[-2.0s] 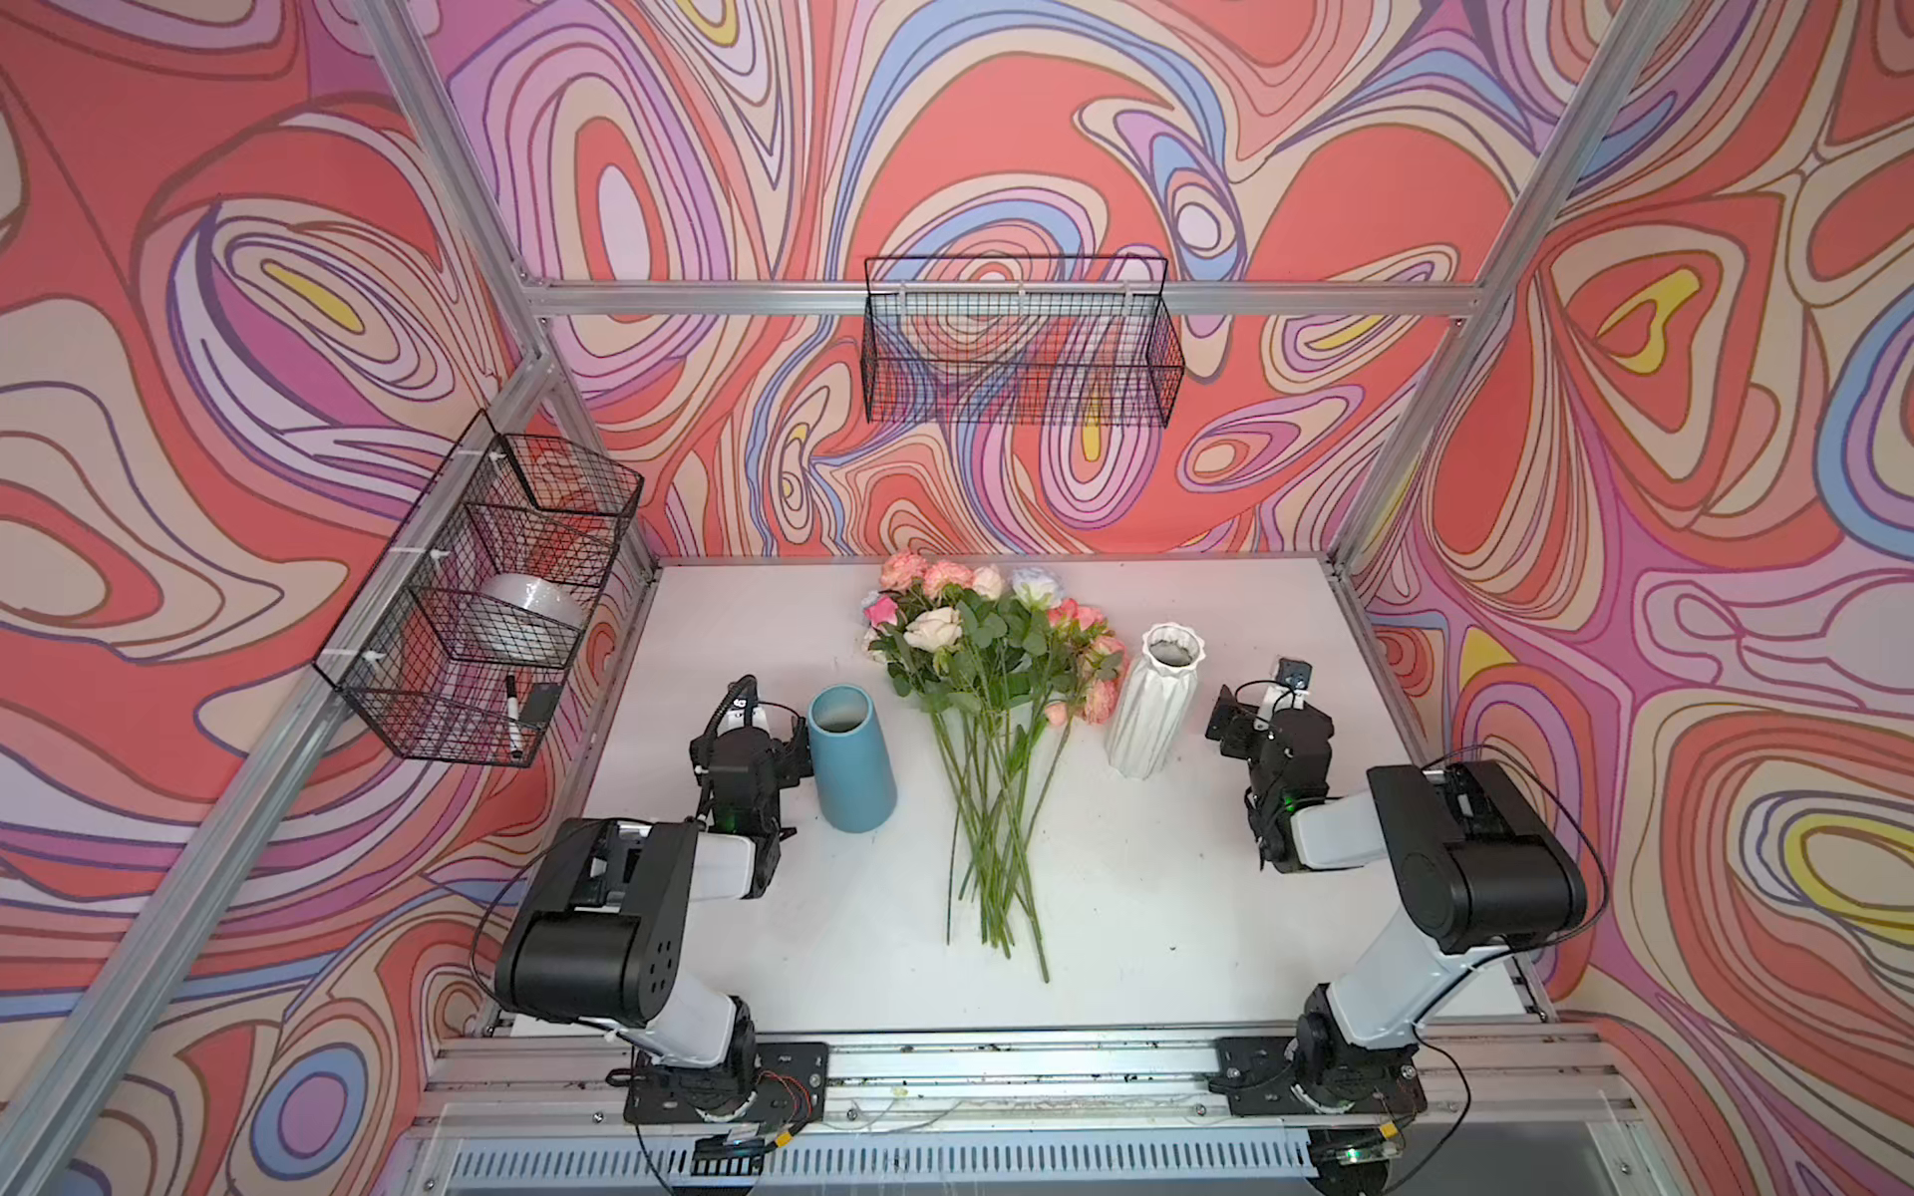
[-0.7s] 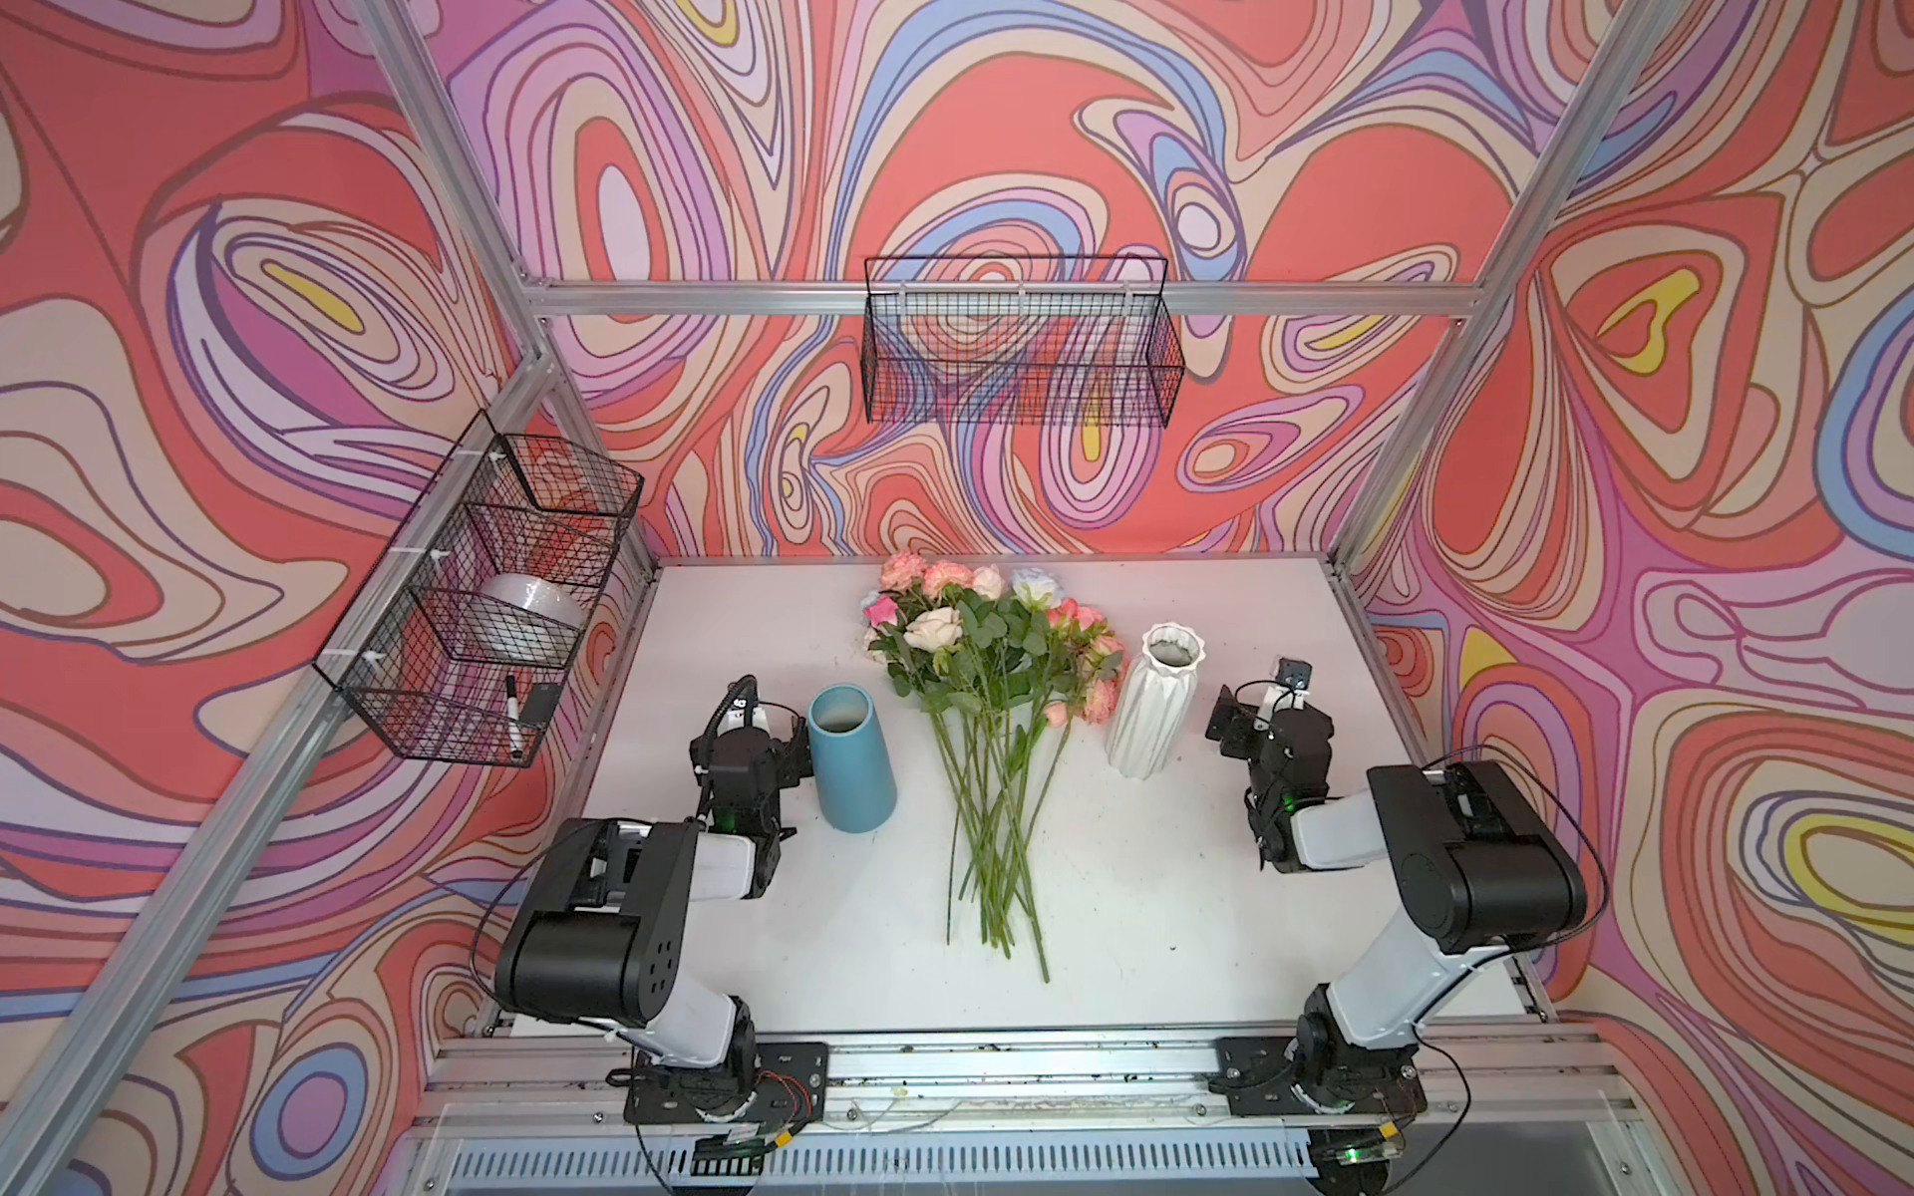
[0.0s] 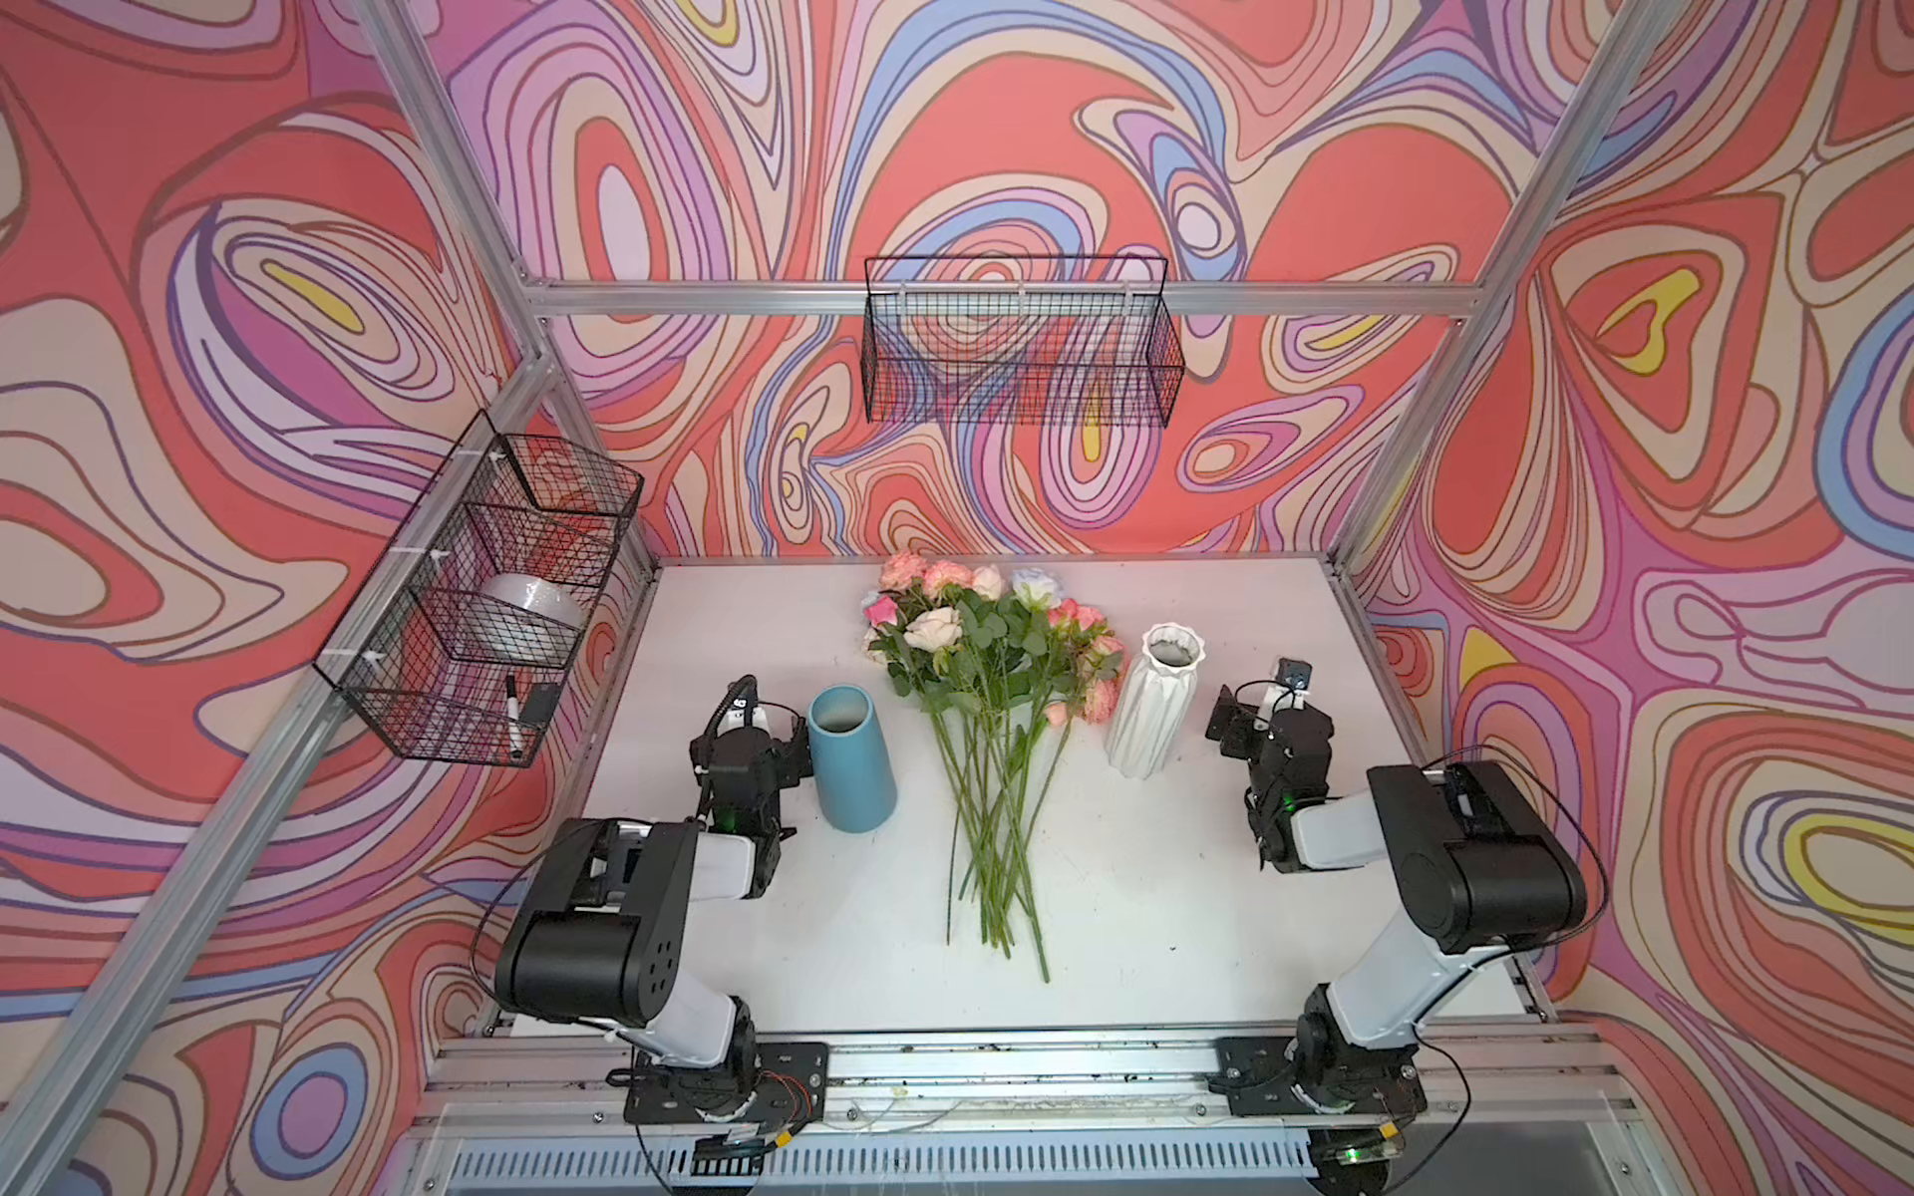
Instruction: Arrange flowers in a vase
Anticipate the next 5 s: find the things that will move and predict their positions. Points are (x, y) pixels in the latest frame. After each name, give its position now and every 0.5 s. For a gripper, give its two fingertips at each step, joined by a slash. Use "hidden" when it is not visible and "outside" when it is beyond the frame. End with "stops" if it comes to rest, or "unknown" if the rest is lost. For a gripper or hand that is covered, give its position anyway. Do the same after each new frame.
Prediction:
white ribbed vase: (1154, 700) (1154, 700) (1154, 700) (1154, 700) (1154, 700) (1154, 700) (1154, 700) (1154, 700) (1154, 700) (1154, 700) (1195, 695)
bunch of mixed flowers: (993, 706) (993, 706) (993, 706) (993, 706) (993, 706) (993, 706) (993, 706) (993, 706) (1011, 703) (1041, 691) (1073, 684)
peach double-bloom flower stem: (963, 676) (963, 676) (963, 676) (963, 676) (963, 676) (963, 676) (963, 676) (960, 676) (972, 676) (1005, 670) (1039, 668)
cream rose: (972, 742) (972, 742) (972, 742) (972, 742) (972, 742) (972, 742) (972, 742) (969, 745) (999, 745) (1047, 733) (1085, 726)
pale pink rose: (993, 697) (993, 697) (993, 697) (993, 697) (993, 697) (993, 697) (993, 697) (993, 697) (1008, 694) (1038, 685) (1066, 680)
robot's left gripper: (719, 727)/(793, 719) (713, 739)/(788, 729) (639, 676)/(721, 642) (657, 702)/(715, 641) (714, 686)/(764, 636) (729, 736)/(778, 688) (715, 767)/(765, 714) (720, 772)/(768, 719) (736, 767)/(781, 717) stops
robot's right gripper: (1223, 690)/(1291, 702) (1226, 690)/(1295, 703) (1267, 635)/(1338, 660) (1298, 660)/(1360, 707) (1274, 634)/(1323, 664) (1023, 699)/(1066, 686) (922, 766)/(974, 755) (919, 773)/(954, 765) (966, 767)/(994, 761) (1025, 754)/(1048, 751) (1073, 747)/(1097, 745)

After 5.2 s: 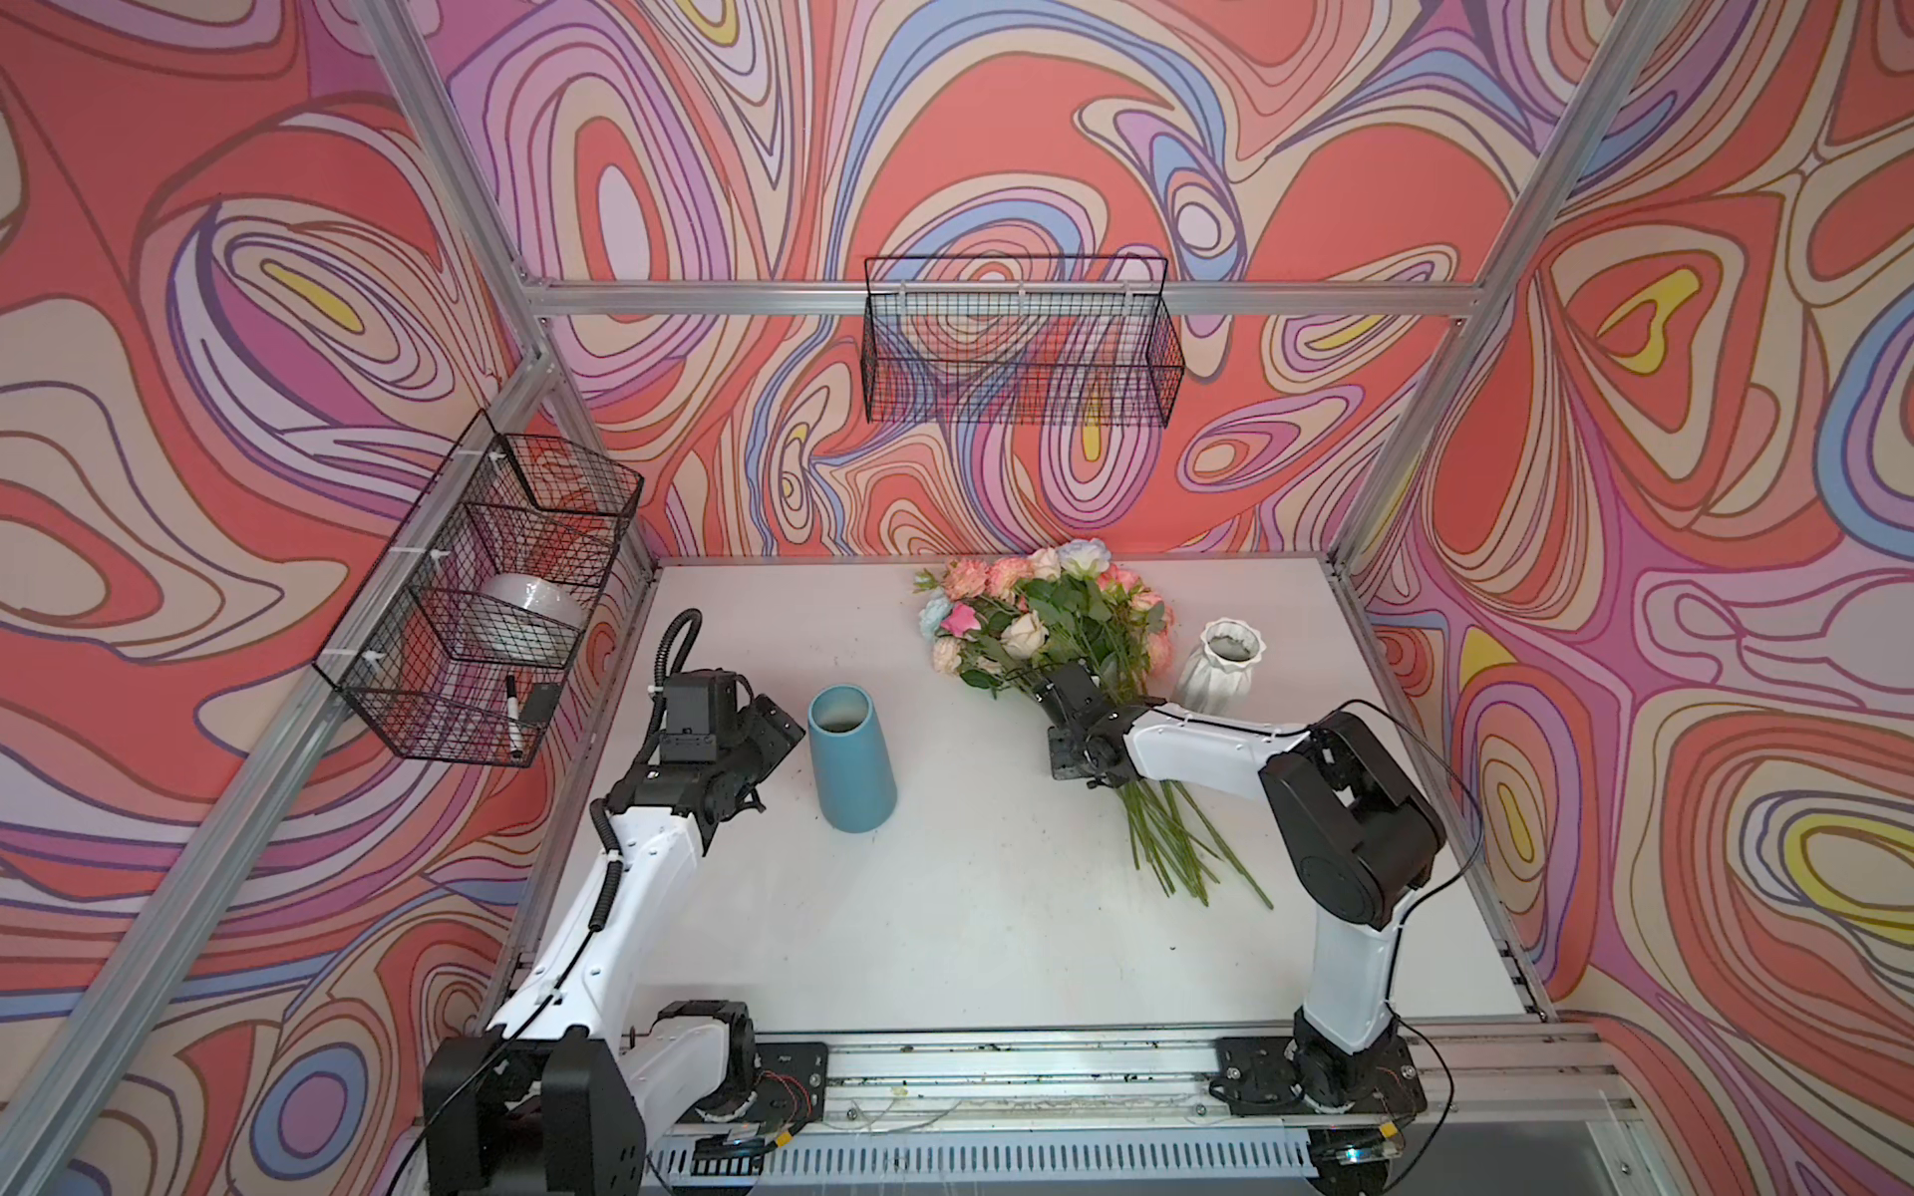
teal vase: (852, 759) (852, 759) (854, 759) (886, 783) (933, 822) (954, 858) stops
cream rose: (1101, 724) (1097, 724) (1097, 724) (1097, 724) (1097, 724) (1093, 726) (1066, 739) stops
robot's left gripper: (745, 767)/(789, 718) (737, 768)/(773, 719) (793, 777)/(819, 734) (843, 777)/(868, 739) (903, 802)/(934, 771) (880, 842)/(920, 805) (826, 793)/(875, 756) (798, 788)/(853, 751) stops
robot's right gripper: (1065, 752)/(1107, 747) (1009, 713)/(1050, 706) (996, 717)/(1030, 711) (1011, 690)/(1044, 686) (1040, 708)/(1080, 703) (1050, 754)/(1091, 748) (1001, 782)/(1043, 773) (1043, 702)/(1072, 698) (1079, 722)/(1100, 717) (1089, 719)/(1100, 716) (1097, 709)/(1097, 709)

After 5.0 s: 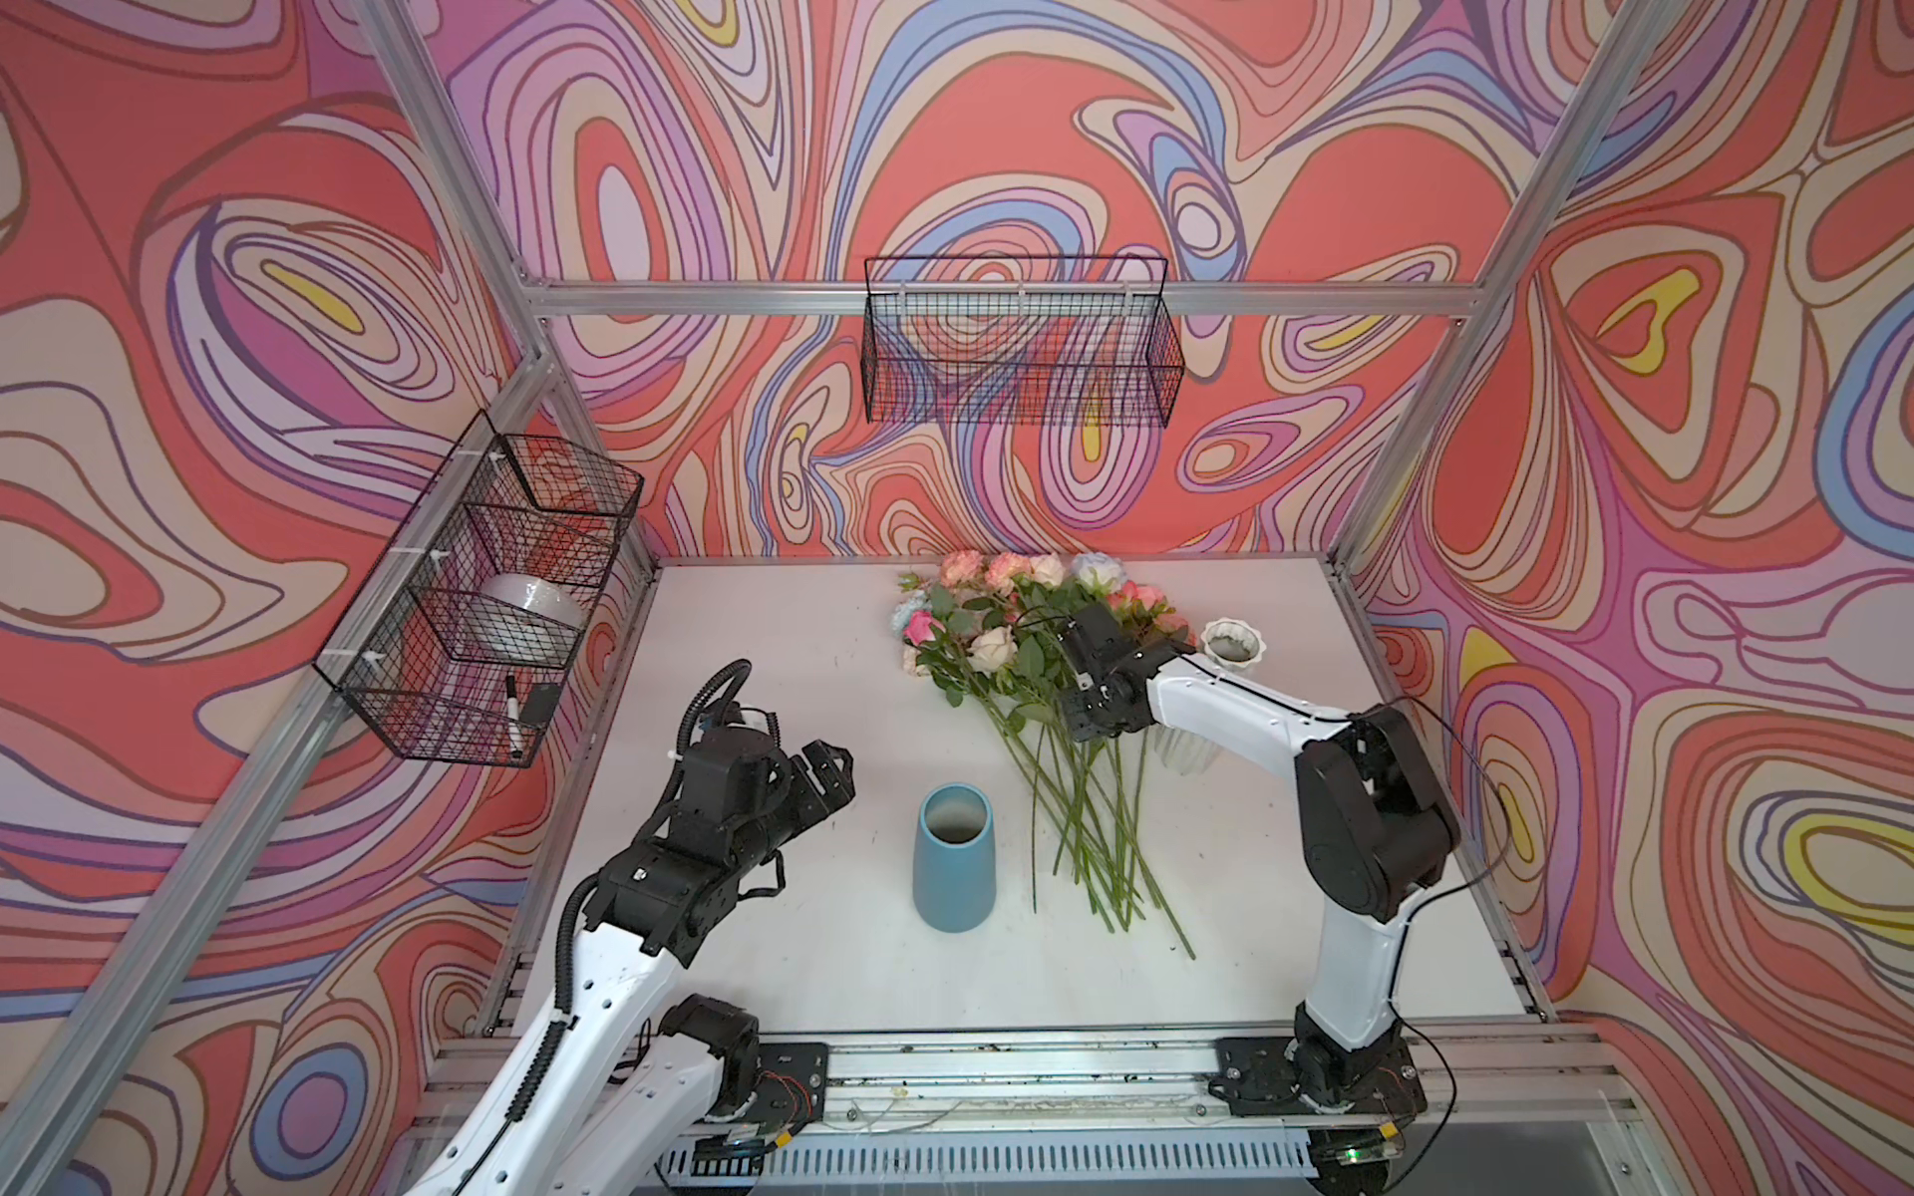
peach double-bloom flower stem: (1050, 661) (1051, 553) (1015, 442) (849, 362) (831, 555) (835, 613) (851, 620) (851, 613) (830, 612) (807, 618) (753, 658)
robot's left gripper: (790, 791)/(847, 755) (785, 776)/(843, 741) (782, 773)/(844, 736) (781, 775)/(843, 740) (802, 803)/(860, 768) (819, 824)/(874, 790) (831, 836)/(886, 802) (841, 833)/(894, 797) (838, 834)/(891, 797) (850, 839)/(902, 802) (856, 822)/(907, 786)
robot's right gripper: (1095, 713)/(1095, 713) (1112, 678)/(1112, 678) (1060, 622)/(1060, 622) (937, 580)/(937, 580) (922, 716)/(922, 716) (942, 755)/(963, 737) (971, 842)/(1020, 799) (1003, 967)/(1036, 935) (979, 965)/(1011, 939) (968, 931)/(1000, 911) (966, 907)/(1000, 890)

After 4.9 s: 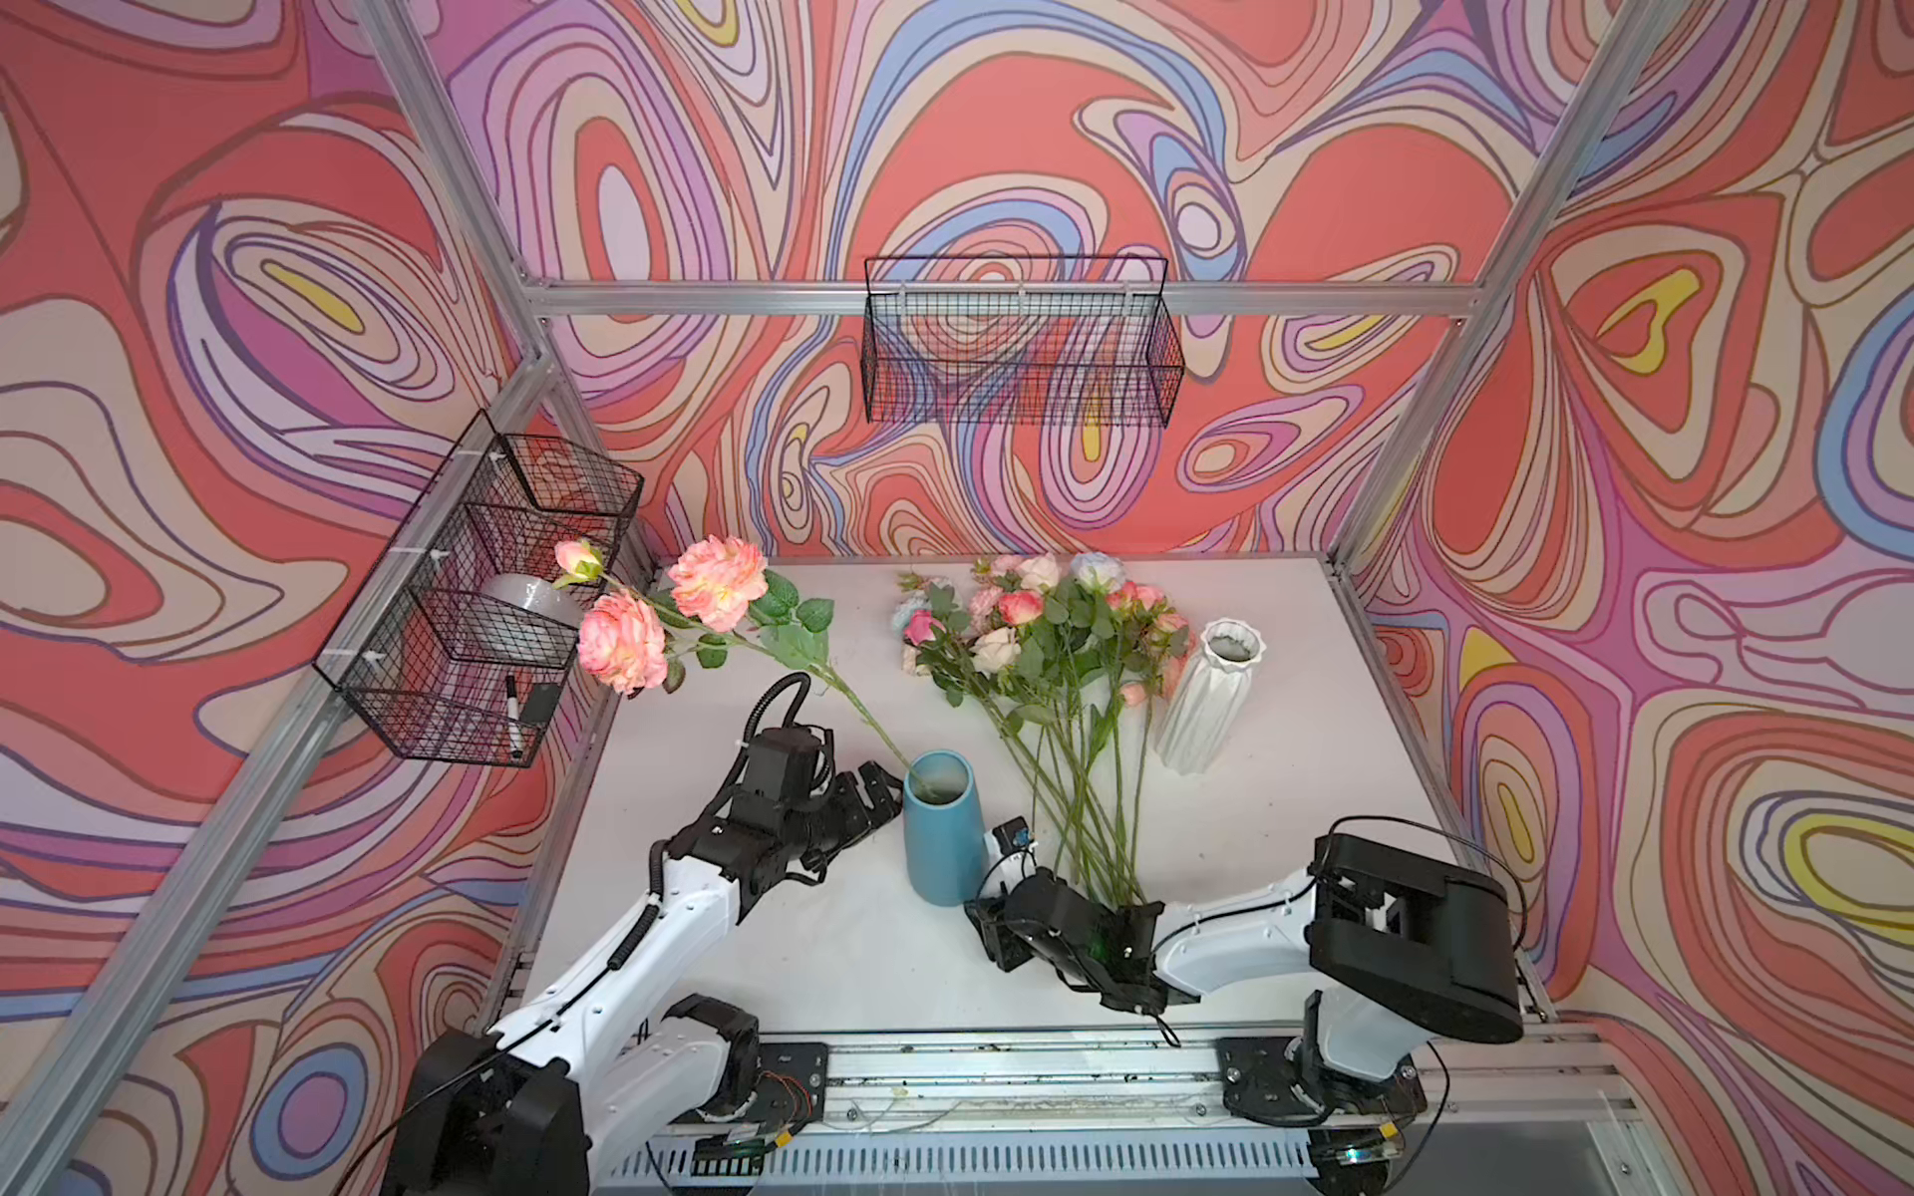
teal vase: (945, 828) (948, 822) (945, 789) (948, 771) stops
peach double-bloom flower stem: (754, 655) (748, 679) (766, 727) (754, 679) (764, 615) stops
cream rose: (1053, 750) (1053, 750) (1053, 750) (1053, 750) (1058, 748) (1064, 741) (1062, 736) (1062, 736) (1062, 736) (1068, 722) (1074, 709)
robot's left gripper: (856, 827)/(907, 790) (858, 813)/(909, 777) (860, 802)/(910, 764) (843, 796)/(894, 755) (813, 804)/(865, 757) (823, 832)/(874, 787) (805, 843)/(859, 801) stops
robot's right gripper: (967, 908)/(999, 890) (975, 893)/(1014, 878) (977, 852)/(1016, 842) (978, 842)/(1017, 831) (1009, 815)/(1043, 804) (1065, 766)/(1090, 762) (1075, 731)/(1107, 726) (1073, 757)/(1096, 750) (1074, 746)/(1087, 741) (1076, 750)/(1076, 750) (1092, 739)/(1092, 739)

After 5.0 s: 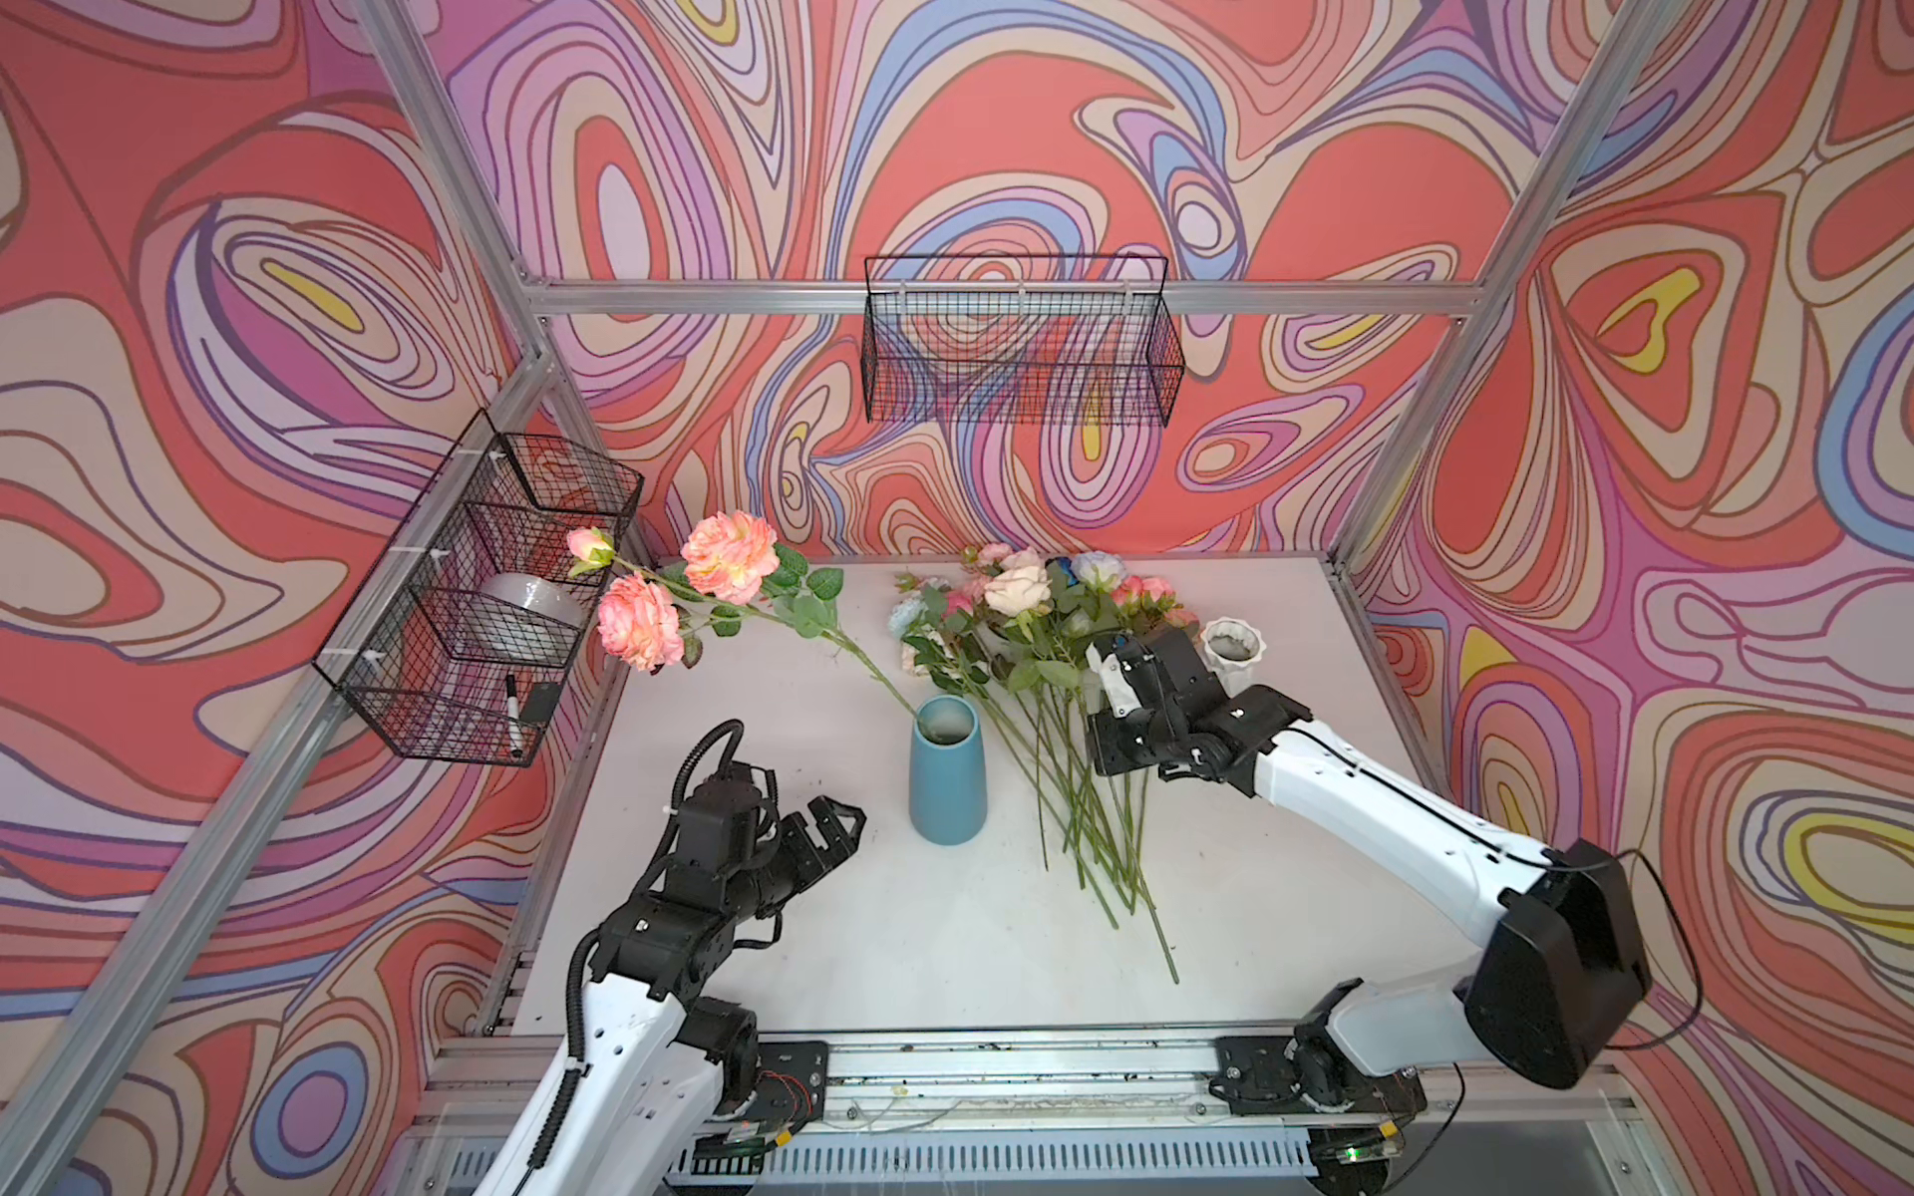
cream rose: (1074, 709) (996, 537) (918, 365) (902, 511) (907, 597) (892, 594) (876, 598) stops
pale pink rose: (1041, 679) (1041, 679) (1041, 679) (1041, 679) (1041, 679) (1041, 679) (1041, 679) (1041, 679) (1056, 671) (1035, 604) (1005, 521)
robot's right gripper: (1092, 739)/(1092, 739) (1068, 616)/(1068, 616) (942, 505)/(942, 505) (915, 594)/(915, 594) (938, 657)/(967, 644) (1018, 732)/(1053, 723) (1048, 759)/(1071, 760) (1067, 711)/(1086, 712) (1083, 718)/(1083, 718) (1088, 698)/(1089, 698) (1049, 703)/(1049, 703)

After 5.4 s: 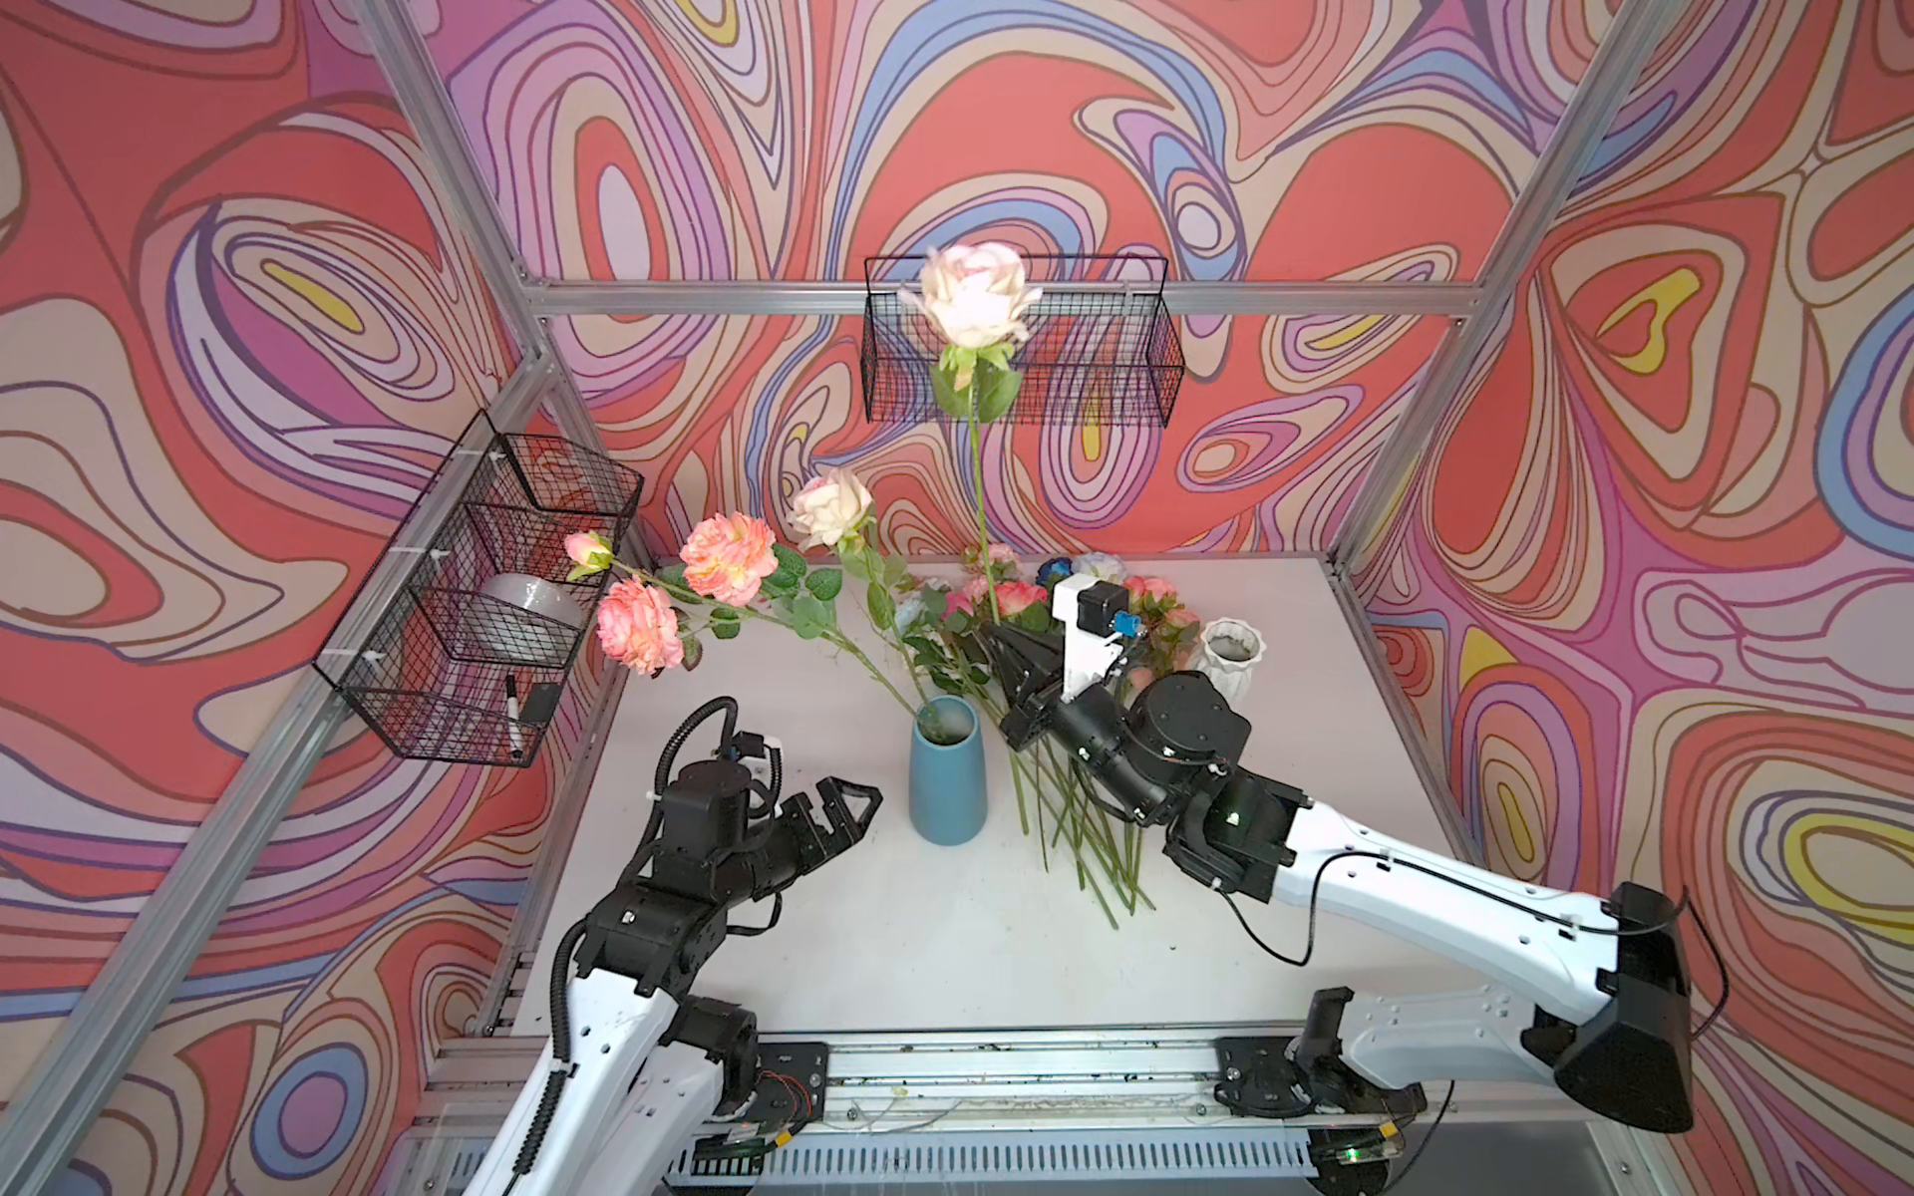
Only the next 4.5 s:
pale pink rose: (981, 454) (930, 398) (918, 481) (917, 528) (915, 574) stops
robot's right gripper: (984, 625)/(984, 625) (928, 553)/(928, 552) (931, 606)/(931, 606) (933, 652)/(964, 641) (1000, 729)/(1032, 720) (1068, 761)/(1091, 762) (1014, 721)/(1025, 718) (1016, 715)/(1030, 710) (1021, 716)/(1032, 712) (1037, 714)/(1037, 714)

